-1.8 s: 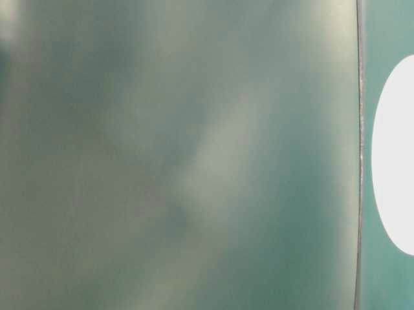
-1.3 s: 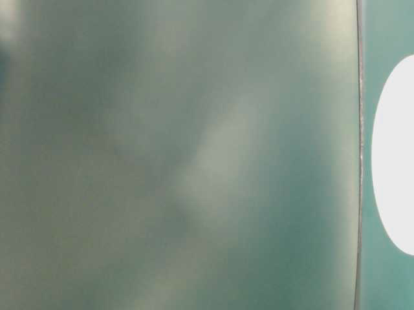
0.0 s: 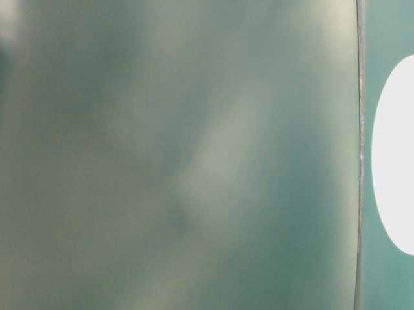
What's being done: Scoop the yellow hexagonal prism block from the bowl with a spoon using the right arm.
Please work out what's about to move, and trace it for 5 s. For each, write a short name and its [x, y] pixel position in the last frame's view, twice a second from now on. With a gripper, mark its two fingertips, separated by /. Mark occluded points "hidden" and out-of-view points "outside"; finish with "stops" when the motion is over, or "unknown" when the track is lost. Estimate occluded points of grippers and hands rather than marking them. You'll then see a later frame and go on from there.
red plastic spoon: hidden [395, 18] [367, 26] [335, 37] [330, 44] [334, 44] [333, 24] hidden hidden hidden hidden
black robot gripper: outside outside outside outside [301, 5]/[294, 8] [302, 6]/[294, 11] outside outside outside outside [370, 4]/[366, 8]

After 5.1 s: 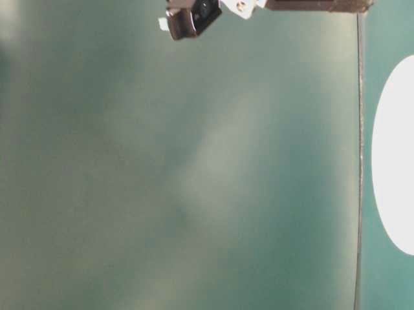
red plastic spoon: hidden hidden hidden hidden hidden hidden hidden [398, 12] [390, 12] [376, 12] [379, 12]
black robot gripper: [370, 4]/[366, 8] [378, 3]/[375, 8] [398, 6]/[396, 13] [413, 9]/[413, 16] outside outside outside [411, 18]/[406, 23] [405, 16]/[399, 22] [394, 14]/[388, 20] [395, 17]/[389, 22]

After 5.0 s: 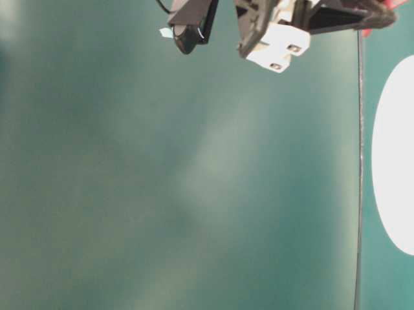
red plastic spoon: [379, 12] [404, 15] [407, 26] hidden hidden hidden hidden hidden hidden hidden hidden
black robot gripper: [395, 17]/[389, 23] [412, 8]/[411, 14] [413, 16]/[413, 22] [413, 31]/[413, 40] [413, 30]/[413, 39] [413, 21]/[413, 29] [413, 18]/[389, 24] [408, 18]/[383, 24] [399, 19]/[384, 24] [395, 19]/[389, 24] [410, 15]/[409, 21]

